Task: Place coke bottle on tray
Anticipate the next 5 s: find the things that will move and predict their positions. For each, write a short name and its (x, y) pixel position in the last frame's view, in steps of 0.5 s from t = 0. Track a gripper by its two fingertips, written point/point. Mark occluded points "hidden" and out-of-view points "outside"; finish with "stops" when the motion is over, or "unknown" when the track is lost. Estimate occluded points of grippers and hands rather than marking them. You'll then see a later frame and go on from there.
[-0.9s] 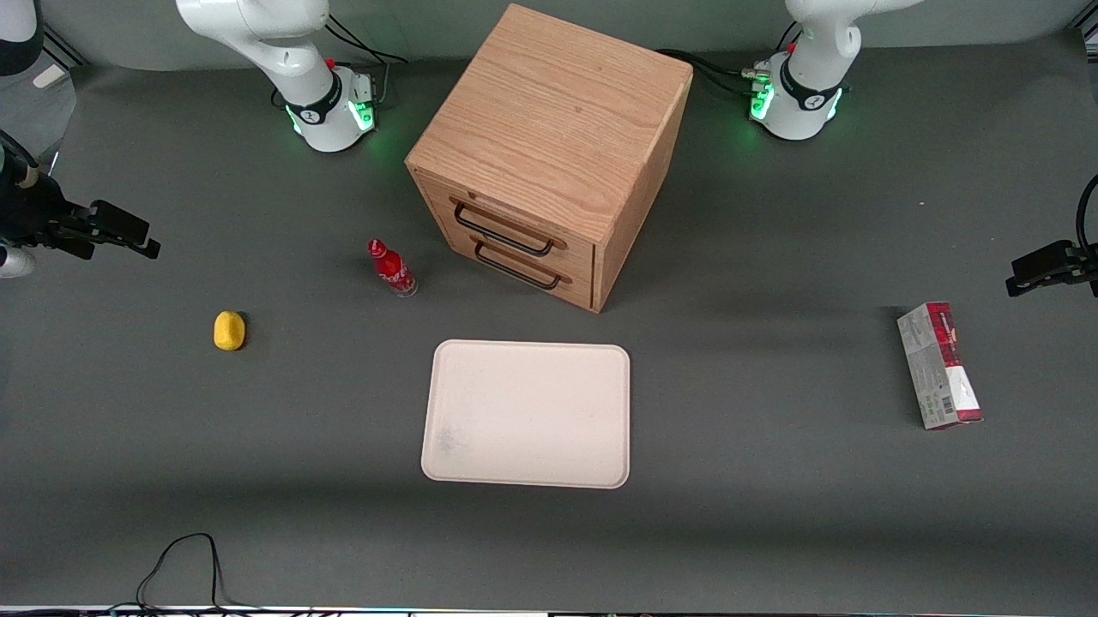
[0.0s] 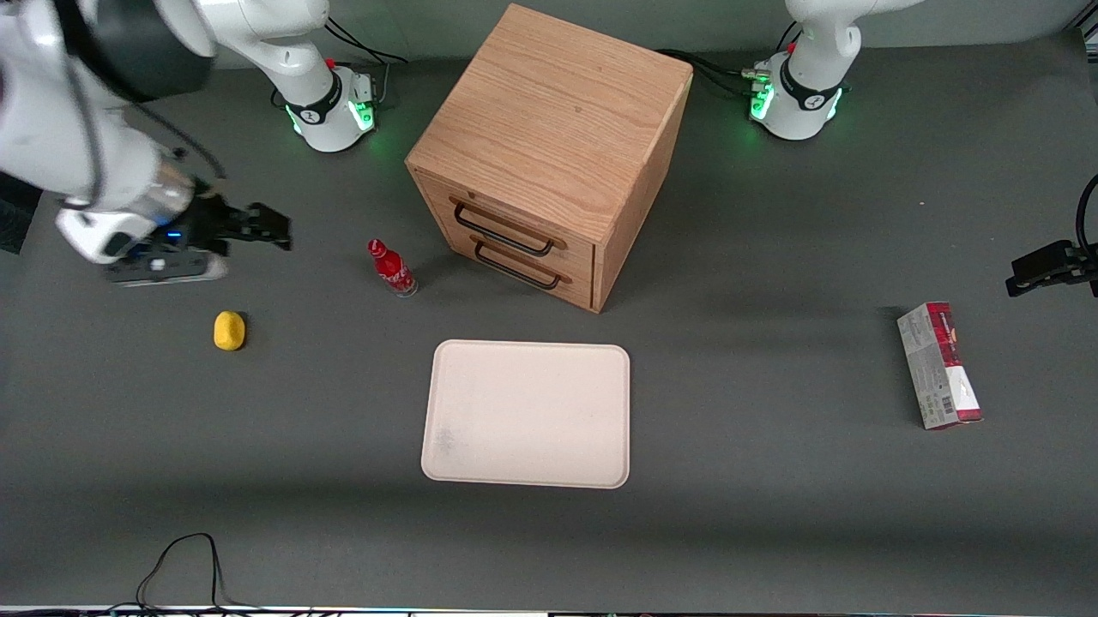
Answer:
red coke bottle: (393, 269) (393, 269) (393, 269) (393, 269) (393, 269) (394, 270) (375, 279) (342, 309) (360, 353) (408, 400) (438, 431)
gripper: (231, 250)/(288, 245) (310, 250)/(361, 244) (338, 253)/(385, 249) (348, 257)/(394, 253) (363, 260)/(399, 256) (375, 260)/(391, 259) (361, 265)/(378, 263) (306, 293)/(326, 292) (307, 352)/(329, 351) (390, 404)/(410, 404) (417, 429)/(436, 429)

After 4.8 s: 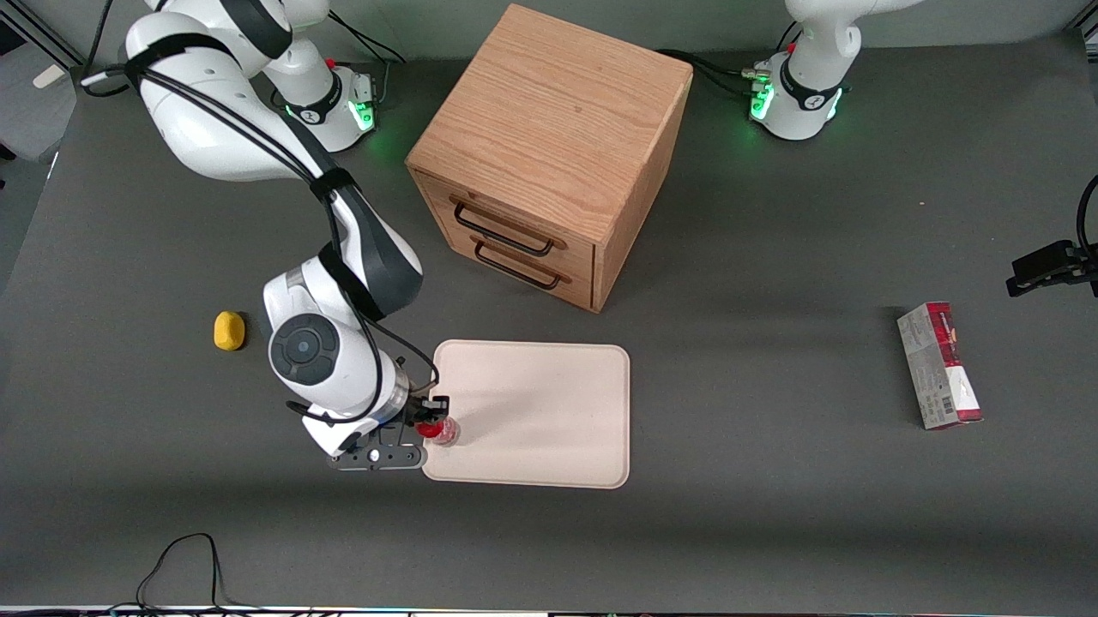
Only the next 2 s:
gripper: (413, 421)/(432, 421) (419, 434)/(439, 433) (397, 433)/(450, 430) (285, 388)/(346, 382) (139, 279)/(204, 273)

